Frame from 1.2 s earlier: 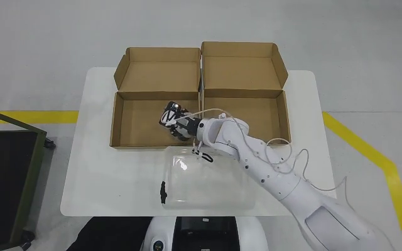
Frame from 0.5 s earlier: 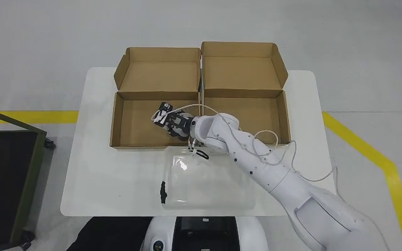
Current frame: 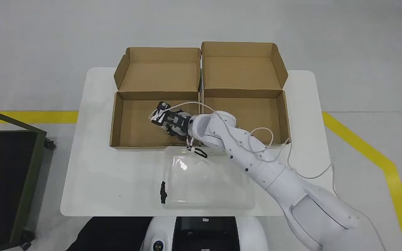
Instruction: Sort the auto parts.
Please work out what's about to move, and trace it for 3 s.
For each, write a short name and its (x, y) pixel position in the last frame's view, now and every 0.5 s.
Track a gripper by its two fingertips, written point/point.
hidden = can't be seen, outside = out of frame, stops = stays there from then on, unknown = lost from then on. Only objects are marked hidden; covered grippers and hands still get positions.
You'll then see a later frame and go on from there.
robot's right gripper: (160, 127)/(167, 112) (146, 124)/(156, 102) (170, 126)/(195, 87) (222, 131)/(261, 97) (260, 151)/(302, 128) (266, 154)/(308, 133) unknown

